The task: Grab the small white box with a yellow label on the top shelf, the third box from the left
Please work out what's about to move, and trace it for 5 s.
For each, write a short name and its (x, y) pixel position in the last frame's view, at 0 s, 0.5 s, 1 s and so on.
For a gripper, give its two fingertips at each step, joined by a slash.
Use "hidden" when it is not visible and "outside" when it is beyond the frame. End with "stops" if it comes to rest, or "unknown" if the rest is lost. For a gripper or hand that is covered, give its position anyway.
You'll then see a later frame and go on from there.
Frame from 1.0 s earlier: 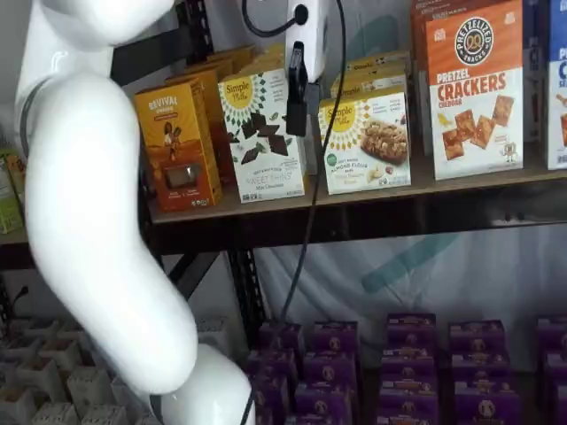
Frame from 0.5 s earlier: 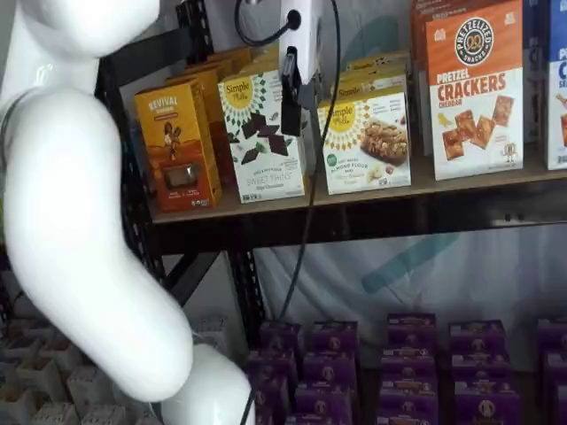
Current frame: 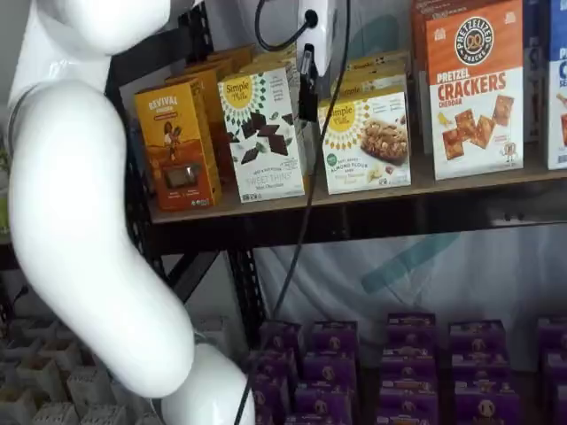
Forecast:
gripper: (309, 118)/(321, 84) (327, 123)/(336, 90) (333, 127)/(342, 96) (334, 130)/(342, 103) (338, 137)/(345, 114) (340, 138)/(348, 118) (341, 135)/(348, 118) (344, 135)/(349, 122) (345, 137)/(349, 125) (347, 138)/(350, 128) (345, 138)/(348, 129)

